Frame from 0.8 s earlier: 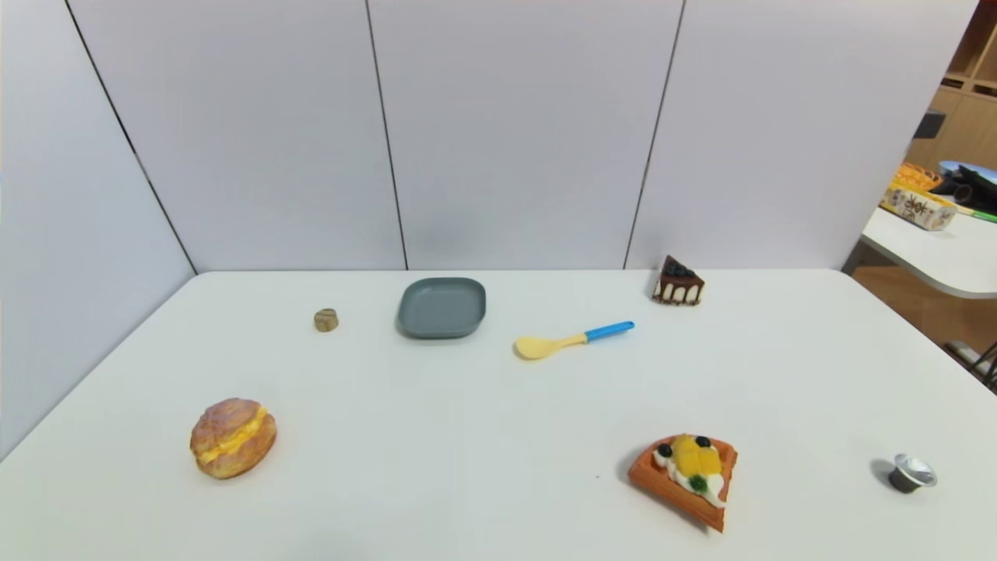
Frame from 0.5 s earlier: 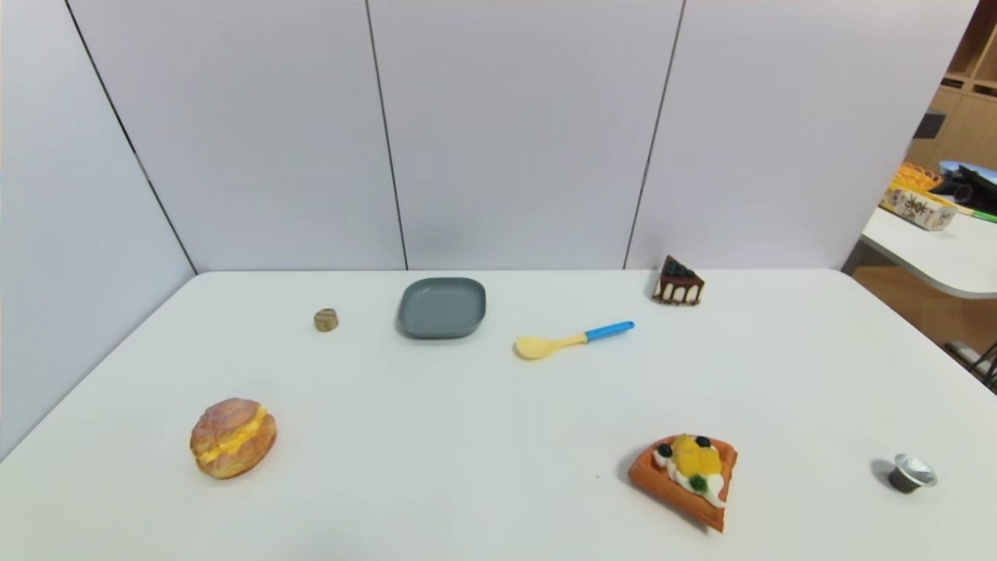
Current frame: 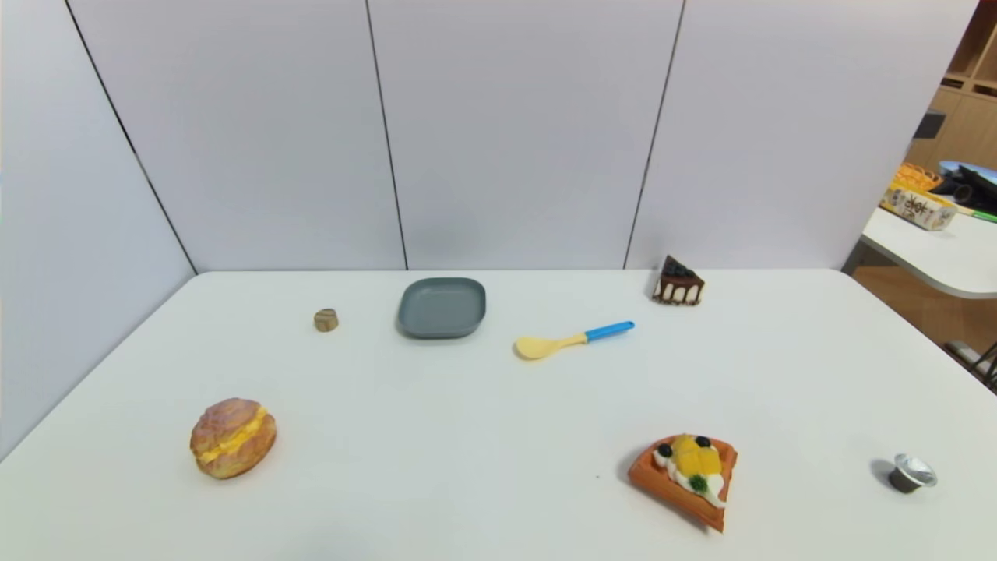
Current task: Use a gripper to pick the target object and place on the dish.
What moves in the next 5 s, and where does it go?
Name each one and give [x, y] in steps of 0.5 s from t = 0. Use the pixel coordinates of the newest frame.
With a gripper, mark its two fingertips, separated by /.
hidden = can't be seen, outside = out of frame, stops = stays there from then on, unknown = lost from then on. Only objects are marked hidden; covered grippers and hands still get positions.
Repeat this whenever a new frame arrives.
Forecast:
black robot gripper: outside outside [106, 488]/[104, 477] [220, 332]/[220, 325] [294, 314]/[268, 308] [346, 309]/[301, 305] [352, 321]/[301, 318] [354, 322]/[302, 319] [354, 323]/[303, 319] [346, 324]/[309, 321] [333, 321]/[314, 318]

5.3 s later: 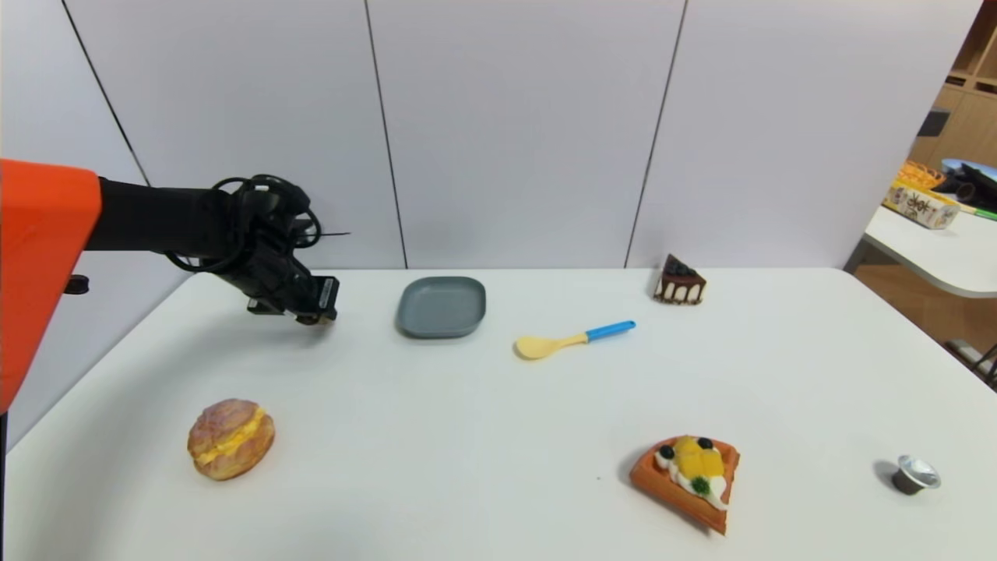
small brown cube: [322, 313] [372, 305] [422, 296] [444, 308] stops
black robot gripper: [332, 316]/[313, 313] [383, 308]/[362, 305] [435, 299]/[411, 296] [455, 311]/[433, 308] [437, 303]/[400, 299] [416, 294]/[364, 289] [252, 395]/[223, 387] [79, 504]/[75, 493] outside outside outside

